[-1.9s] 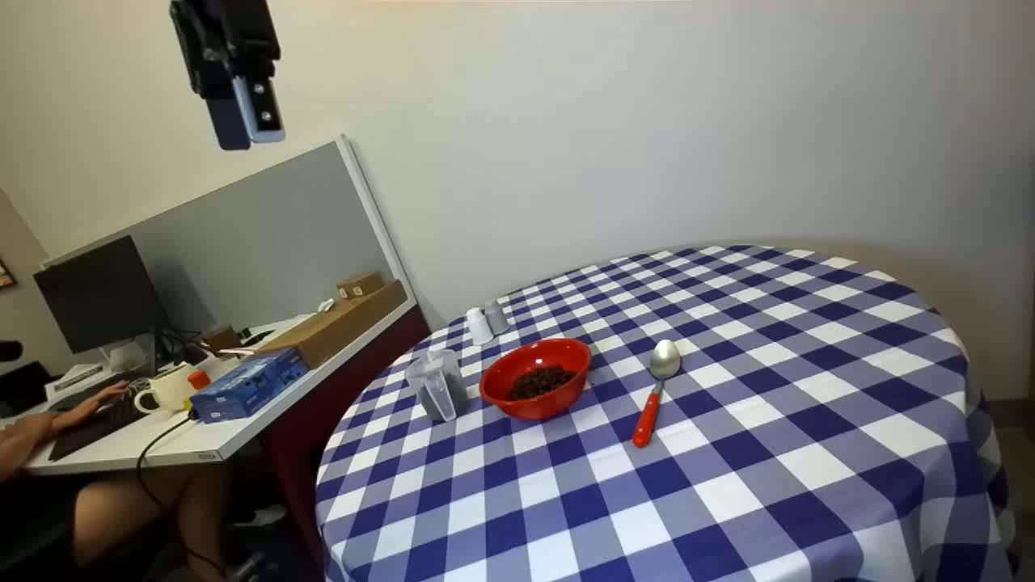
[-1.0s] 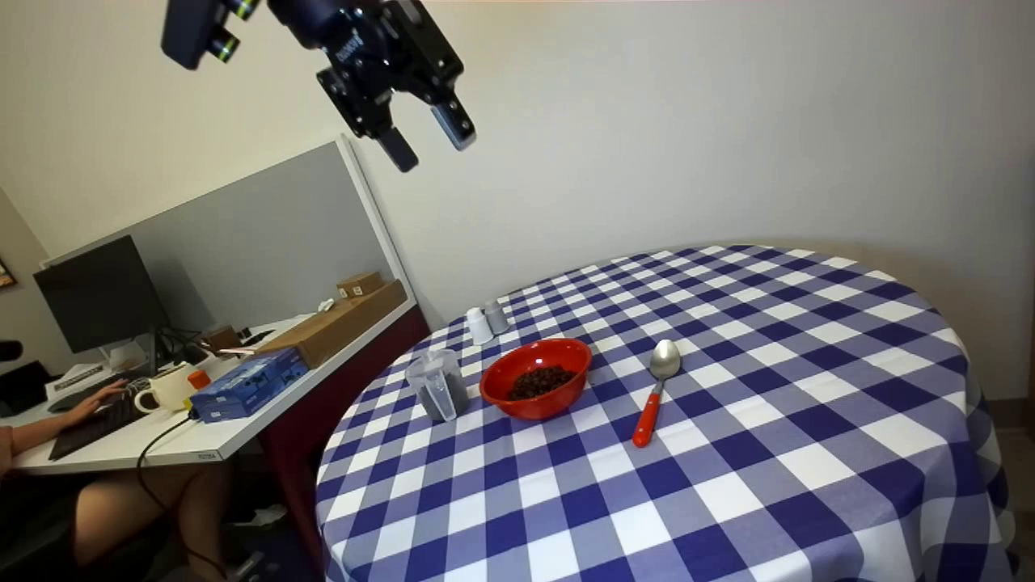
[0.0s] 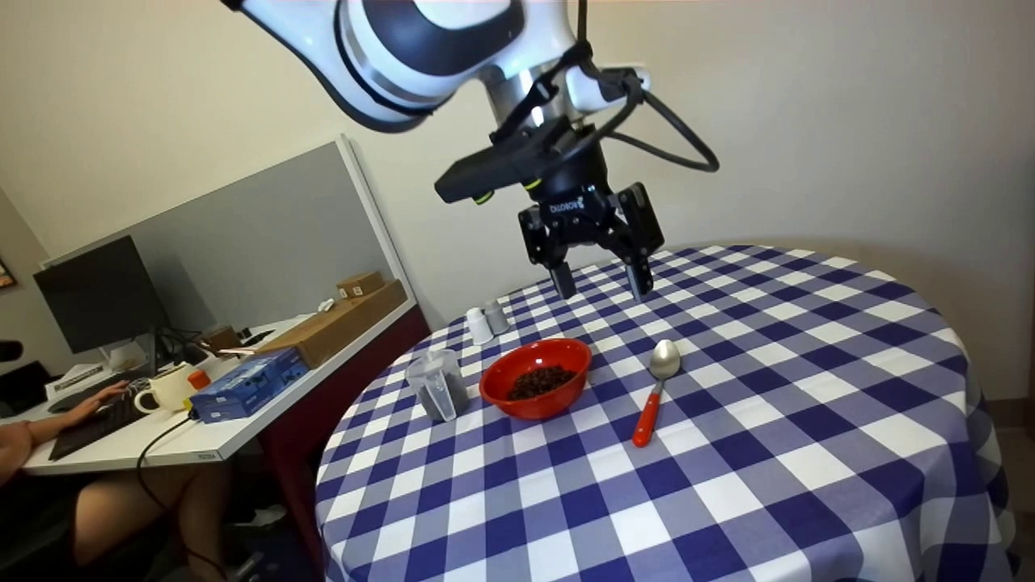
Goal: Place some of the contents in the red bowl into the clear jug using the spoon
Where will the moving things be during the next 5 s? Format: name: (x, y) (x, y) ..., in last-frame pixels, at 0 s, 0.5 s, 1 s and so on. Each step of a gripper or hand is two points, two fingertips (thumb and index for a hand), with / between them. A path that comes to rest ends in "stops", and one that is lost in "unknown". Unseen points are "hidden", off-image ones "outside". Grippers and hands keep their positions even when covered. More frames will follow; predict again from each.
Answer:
metal spoon with red handle: (657, 391) (657, 391) (657, 391) (657, 391) (659, 391) (673, 385) (659, 340) (642, 295) (581, 274) (511, 303) (508, 338)
gripper: (642, 301)/(573, 301) (661, 361)/(596, 357) (675, 404)/(609, 398) (676, 432)/(613, 423) (662, 441)/(635, 437) (659, 435)/(644, 433) (650, 411)/(636, 410) (631, 338)/(619, 338) (575, 302)/(562, 305) (484, 316)/(472, 319) (484, 349)/(473, 353)

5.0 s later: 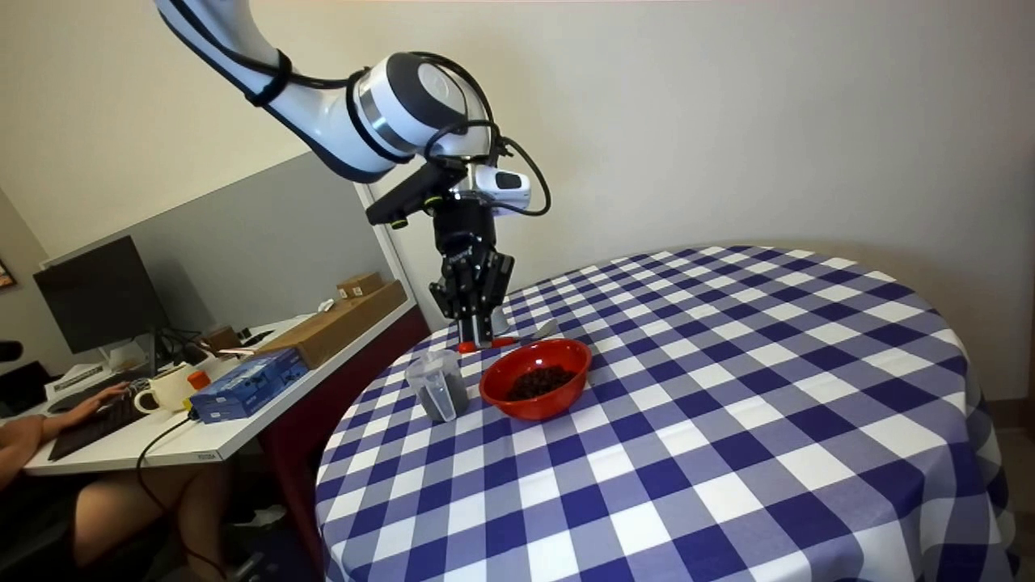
metal spoon with red handle: (508, 338) (527, 371) (524, 378) (525, 384) (526, 388) (522, 389) (520, 390) (517, 392) (513, 393) (511, 388) (508, 381)
person's hand: (107, 393)/(126, 385) (102, 397)/(121, 389) (53, 432)/(73, 427) stops
gripper: (484, 349)/(473, 353) (504, 381)/(493, 385) (505, 384)/(494, 389) (507, 396)/(496, 402) (507, 398)/(496, 404) (502, 399)/(491, 405) (498, 399)/(487, 405) (492, 406)/(481, 410) (487, 408)/(476, 409) (484, 405)/(474, 404) (478, 396)/(468, 394)

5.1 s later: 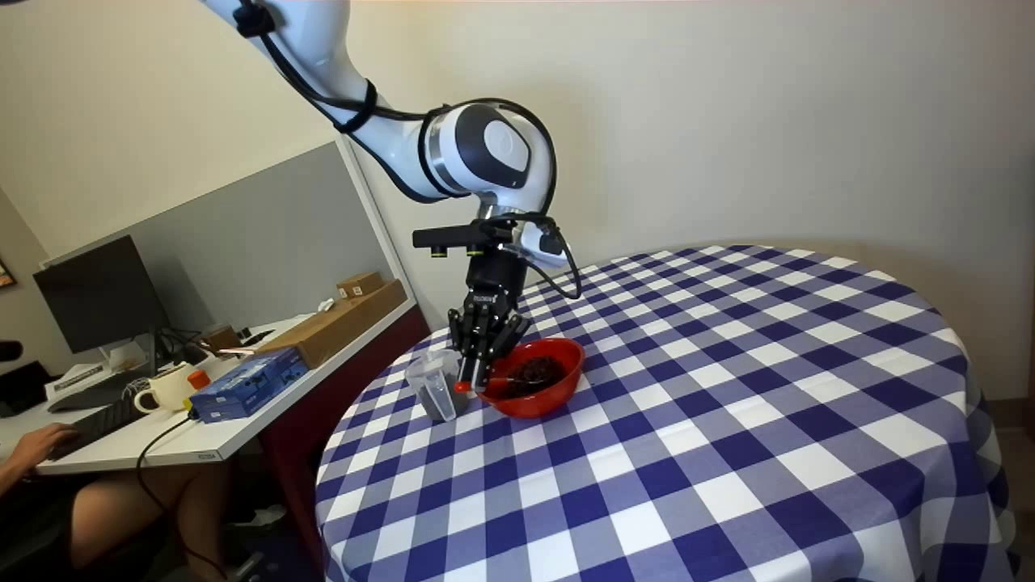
metal spoon with red handle: (508, 380) (504, 373) (499, 376) (490, 373) (477, 358) (448, 350) (417, 348) (409, 353) (409, 360) (409, 367) (412, 368)
spoonful of dark beans: (542, 369) (540, 365) (536, 367) (527, 363) (513, 347) (483, 339) (450, 337) (441, 341) (440, 347) stops
gripper: (477, 395)/(467, 392) (473, 386)/(463, 383) (469, 394)/(458, 391) (460, 396)/(449, 392) (449, 377)/(438, 374) (421, 367)/(410, 365) (388, 363)/(378, 362) (384, 369)/(373, 369) (394, 379)/(382, 381) stops

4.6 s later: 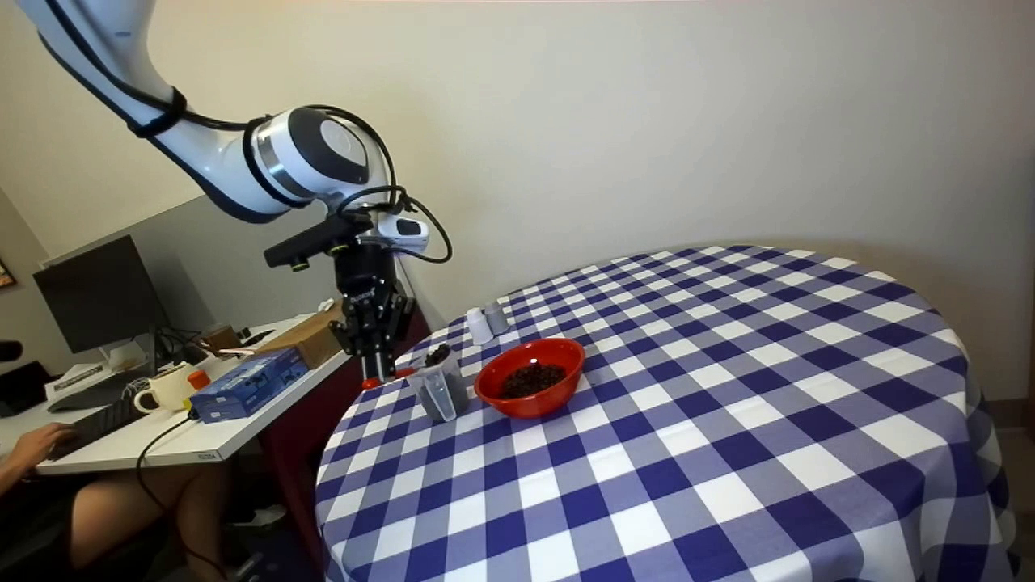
metal spoon with red handle: (409, 369) (413, 367) (417, 366) (420, 365) (420, 359) (428, 348) (439, 338) (467, 354) (495, 370) (517, 384) (515, 388)
spoonful of dark beans: (438, 354) (440, 354) (442, 354) (443, 355) (443, 373) (443, 398) stops
gripper: (388, 383)/(377, 386) (393, 382)/(382, 387) (400, 377)/(390, 384) (405, 375)/(395, 383) (406, 369)/(398, 378) (418, 359)/(411, 370) (428, 347)/(420, 356) (493, 333)/(485, 339) (492, 389)/(483, 391) (490, 409)/(480, 410) (493, 402)/(470, 404)

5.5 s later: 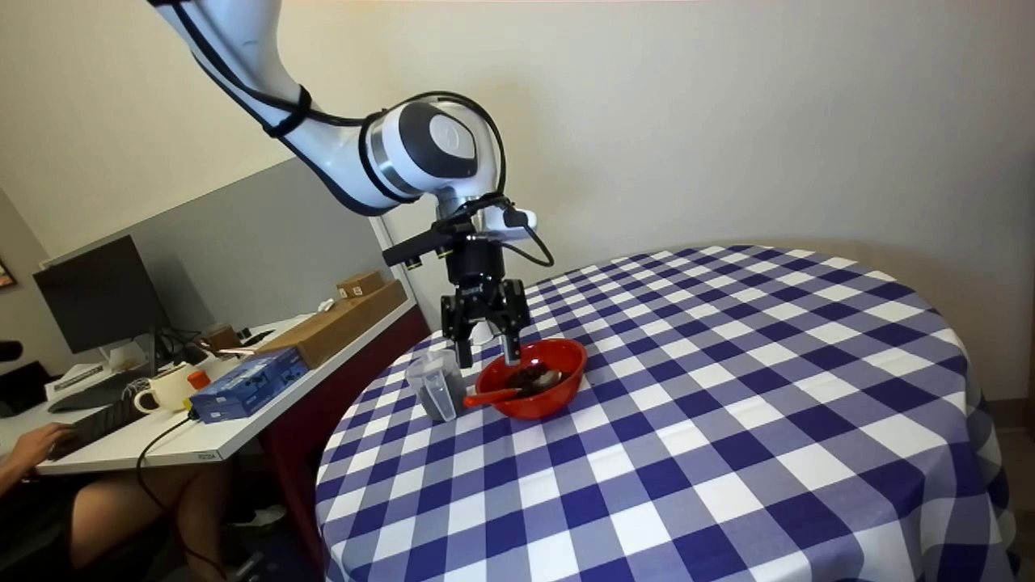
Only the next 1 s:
gripper: (512, 367)/(469, 370) (503, 304)/(459, 308) (457, 275)/(410, 276)

